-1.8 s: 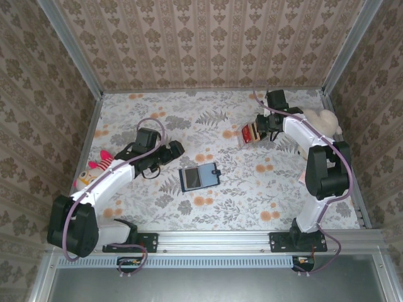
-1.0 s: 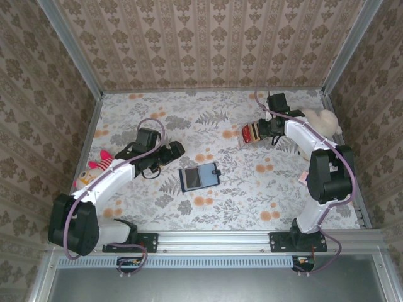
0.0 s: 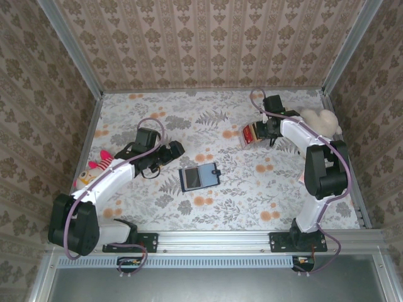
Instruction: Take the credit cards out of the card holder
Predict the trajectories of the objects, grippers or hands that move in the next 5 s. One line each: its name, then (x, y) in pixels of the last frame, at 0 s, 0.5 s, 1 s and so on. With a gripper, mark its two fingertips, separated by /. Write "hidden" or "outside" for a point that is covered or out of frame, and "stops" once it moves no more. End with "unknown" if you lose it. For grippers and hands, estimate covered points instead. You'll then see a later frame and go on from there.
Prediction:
robot's left gripper: (164, 162)/(181, 151) (164, 162)/(181, 152) (174, 175)/(187, 168) (183, 176)/(188, 173) (185, 178)/(188, 176) (186, 178)/(189, 176) (187, 177)/(189, 176) (186, 177)/(189, 176) (184, 179)/(186, 177) (184, 179)/(186, 178) (187, 176)/(189, 175)
robot's right gripper: (262, 133)/(265, 133) (260, 124)/(270, 125) (219, 155)/(228, 156) (201, 174)/(206, 174) (199, 176)/(203, 177) (200, 178)/(204, 179) (200, 182)/(203, 182) (200, 182)/(202, 182) (203, 181)/(204, 182) (200, 181)/(204, 181) (199, 183)/(203, 184)

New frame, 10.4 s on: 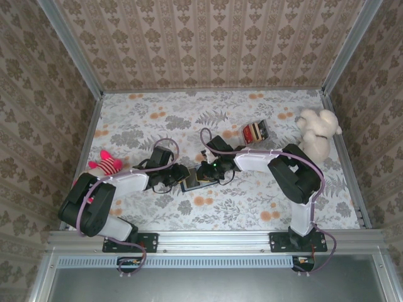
black credit card: (192, 177) (192, 177) (192, 177) (191, 177) (193, 176) (198, 177) (202, 173) (203, 166) (201, 158) (201, 152) (213, 143)
robot's left gripper: (184, 178)/(188, 175) (184, 178)/(188, 175) (184, 178)/(188, 175) (184, 177)/(188, 174) (184, 175)/(190, 171) (184, 176)/(190, 171) (183, 176)/(189, 172) (184, 176)/(193, 169) (192, 166)/(200, 158) (199, 153)/(199, 153) (200, 150)/(200, 150)
robot's right gripper: (198, 180)/(200, 180) (197, 180)/(200, 180) (198, 179)/(199, 179) (196, 178)/(198, 179) (198, 178)/(198, 178) (205, 179)/(205, 179) (209, 174)/(209, 174) (208, 168)/(208, 168) (206, 159)/(206, 159) (207, 155)/(207, 155) (203, 150)/(204, 153)

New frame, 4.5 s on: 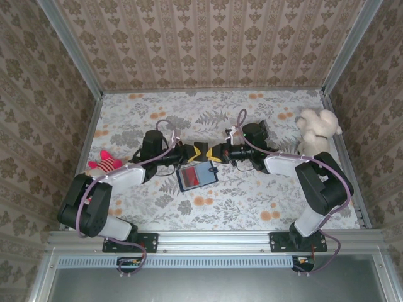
black credit card: (201, 152) (213, 143) (226, 134) (238, 126) (248, 126) (259, 125) (261, 125) (262, 127) stops
robot's left gripper: (199, 154)/(199, 153) (200, 150)/(200, 150) (189, 157)/(194, 151) (166, 164)/(182, 154) (163, 166)/(180, 156) (164, 166)/(181, 156) (165, 166)/(181, 156) (165, 166)/(182, 156) (168, 170)/(184, 161) (178, 178)/(187, 173) (180, 179)/(185, 176)
robot's right gripper: (207, 155)/(207, 155) (203, 150)/(204, 153) (210, 147)/(210, 147) (248, 129)/(248, 129) (263, 125)/(263, 125) (265, 128)/(266, 128) (265, 130)/(266, 130) (264, 130)/(266, 130) (247, 131)/(256, 131) (205, 161)/(211, 161) (196, 179)/(201, 179)

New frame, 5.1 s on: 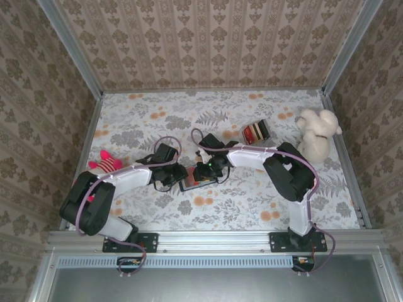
robot's left gripper: (180, 179)/(185, 176) (181, 178)/(185, 176) (180, 177)/(186, 174) (184, 178)/(189, 175) (184, 179)/(190, 176) (183, 180)/(189, 177) (185, 179)/(191, 176) (187, 177)/(192, 175) (191, 176)/(195, 173) (191, 178)/(193, 177) (192, 176)/(193, 176)
robot's right gripper: (196, 180)/(201, 180) (196, 182)/(198, 182) (199, 182)/(199, 182) (199, 182)/(199, 182) (199, 182)/(199, 182) (199, 182)/(199, 182) (199, 182)/(200, 182) (201, 181)/(202, 182) (200, 181)/(201, 181) (201, 179)/(204, 179) (206, 174)/(209, 175)

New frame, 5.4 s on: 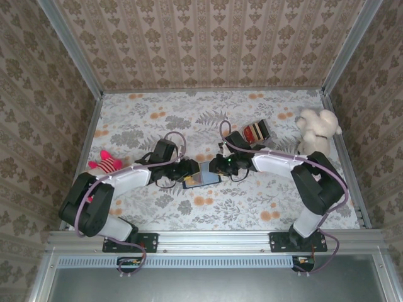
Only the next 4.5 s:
red credit card: (198, 172) (201, 173) (205, 173) (208, 173) stops
robot's left gripper: (193, 174)/(200, 171) (200, 174)/(210, 168) (195, 172)/(204, 166) (196, 174)/(200, 171) (198, 173)/(201, 170) (196, 174)/(200, 171) (198, 173)/(201, 170) (200, 173)/(203, 171) stops
robot's right gripper: (210, 171)/(214, 172) (218, 159)/(223, 161) (215, 163)/(219, 164) (210, 167)/(212, 167) (211, 171)/(214, 171) stops

